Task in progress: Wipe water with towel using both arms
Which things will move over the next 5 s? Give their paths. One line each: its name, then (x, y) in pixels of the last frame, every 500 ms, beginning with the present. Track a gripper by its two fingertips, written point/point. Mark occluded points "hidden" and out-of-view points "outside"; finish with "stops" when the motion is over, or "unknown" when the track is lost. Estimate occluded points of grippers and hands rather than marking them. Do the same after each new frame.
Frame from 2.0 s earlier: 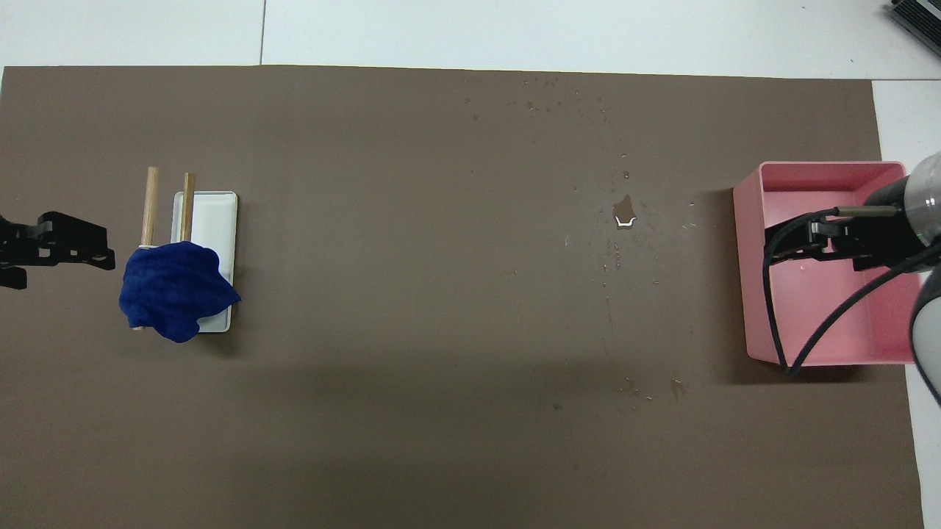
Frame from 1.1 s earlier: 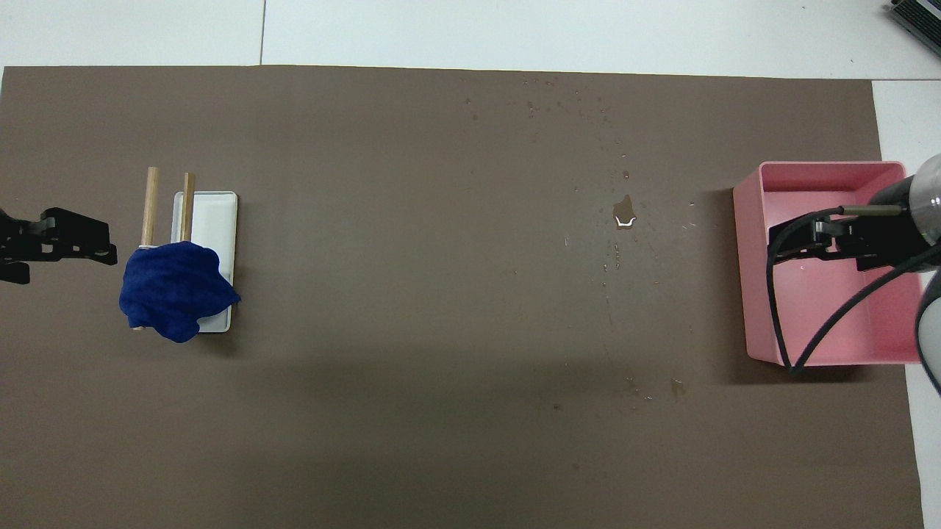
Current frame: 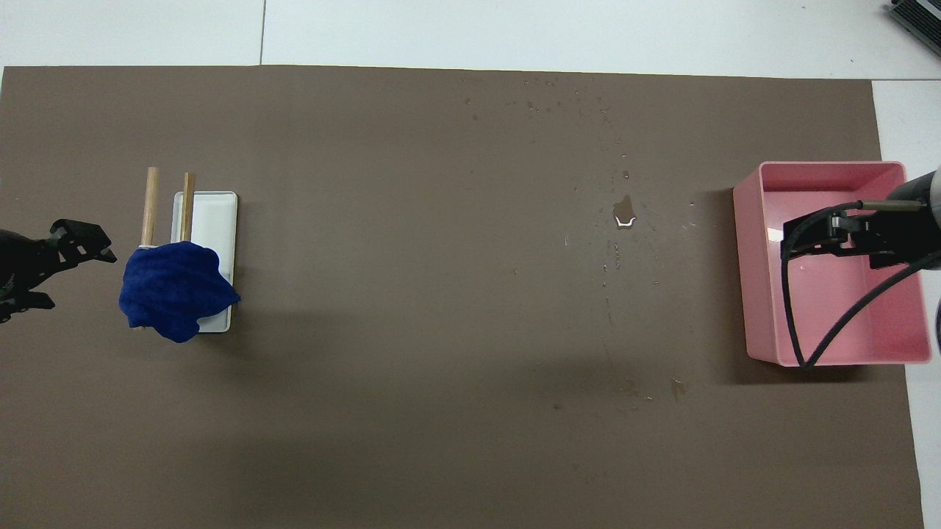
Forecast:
blue towel: (176, 289) (176, 289) (176, 289) (176, 289) (177, 289) (178, 286) (178, 284) (178, 273) (176, 258) (190, 249) (209, 248)
robot's left gripper: (105, 254)/(45, 296) (117, 244)/(92, 304) (121, 232)/(119, 293) (127, 240)/(125, 300) (129, 242)/(127, 298) (134, 255)/(133, 281) (136, 259)/(135, 273) (153, 244)/(152, 248) (151, 227)/(150, 232) (164, 224)/(163, 229) (254, 223)/(254, 229)
robot's right gripper: (870, 259)/(786, 251) (871, 261)/(787, 253) (870, 262)/(787, 253) (874, 266)/(791, 257) (876, 268)/(793, 259) (875, 269)/(792, 259) (875, 270)/(792, 261) (867, 271)/(785, 261) (856, 270)/(776, 259) (799, 270)/(728, 238) (711, 264)/(658, 208)

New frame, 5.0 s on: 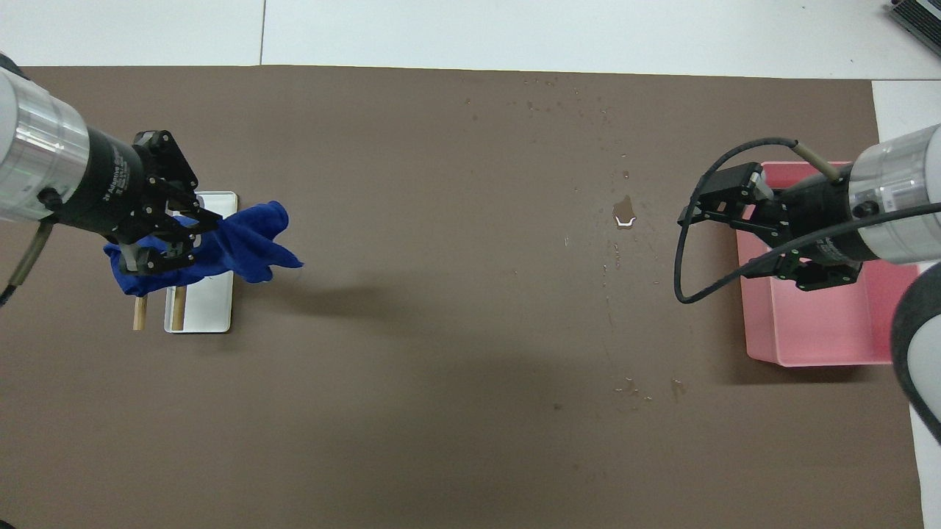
blue towel: (210, 248) (368, 263) (397, 245) (426, 237) (467, 224) (467, 221) (473, 227) (471, 224) (494, 218) (515, 212) (555, 234)
robot's left gripper: (260, 223)/(259, 229) (338, 221)/(339, 227) (397, 207)/(399, 213) (440, 189)/(443, 196) (448, 163)/(452, 171) (456, 165)/(460, 173) (459, 166)/(463, 174) (460, 166)/(463, 174) (460, 165)/(464, 173) (441, 152)/(462, 203) (284, 167)/(308, 269)
robot's right gripper: (707, 263)/(655, 206) (658, 257)/(619, 188) (633, 253)/(601, 183) (564, 244)/(542, 178) (509, 271)/(487, 205) (491, 271)/(475, 199) (439, 287)/(427, 216) (438, 253)/(435, 236) (474, 226)/(473, 221) (513, 215)/(512, 210) (578, 197)/(576, 193)

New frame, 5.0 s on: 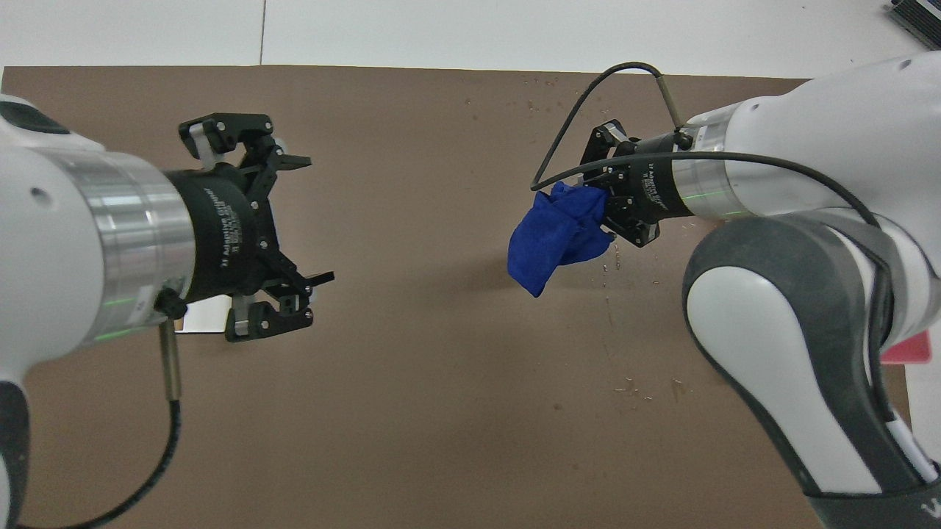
blue towel: (557, 235) (651, 218) (656, 194) (640, 173) (631, 168) (632, 194) (616, 231) (619, 247) (703, 260) (834, 262) (864, 275)
robot's left gripper: (273, 169)/(296, 270) (176, 231)/(171, 313) (167, 267)/(128, 328) (132, 300)/(59, 337) (109, 259)/(28, 283) (110, 251)/(31, 274) (114, 251)/(35, 273) (113, 248)/(34, 269) (120, 249)/(41, 269) stops
robot's right gripper: (585, 196)/(583, 192) (655, 182)/(652, 180) (668, 140)/(665, 139) (623, 147)/(621, 146) (606, 154)/(603, 154) (607, 193)/(604, 193) (571, 247)/(569, 247) (567, 261)/(564, 261) (707, 242)/(703, 241) (887, 242)/(883, 242) outside

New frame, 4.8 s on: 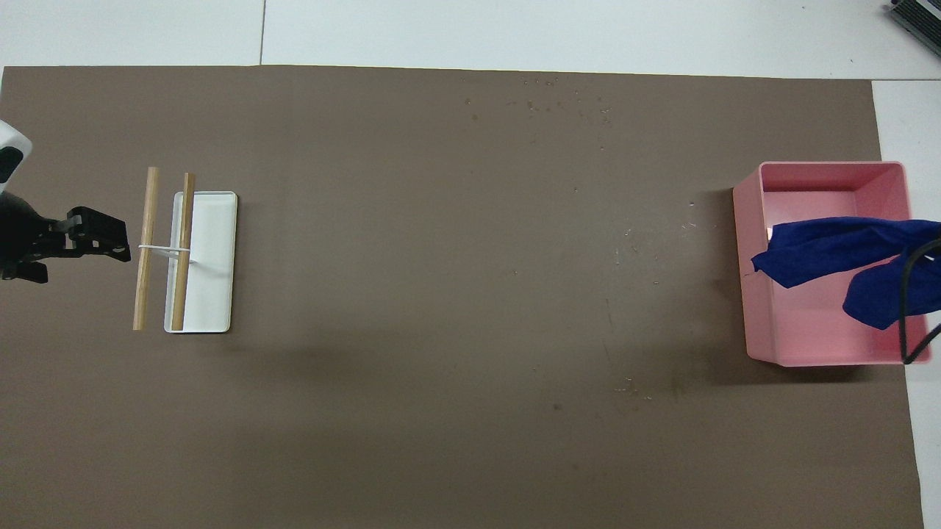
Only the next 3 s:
blue towel: (860, 264) (868, 286) (846, 295) (816, 295) stops
robot's right gripper: outside (916, 269)/(912, 269) (860, 283)/(856, 282) (863, 281)/(834, 275) (884, 256)/(813, 250) (864, 241)/(782, 232) (890, 254)/(804, 241)

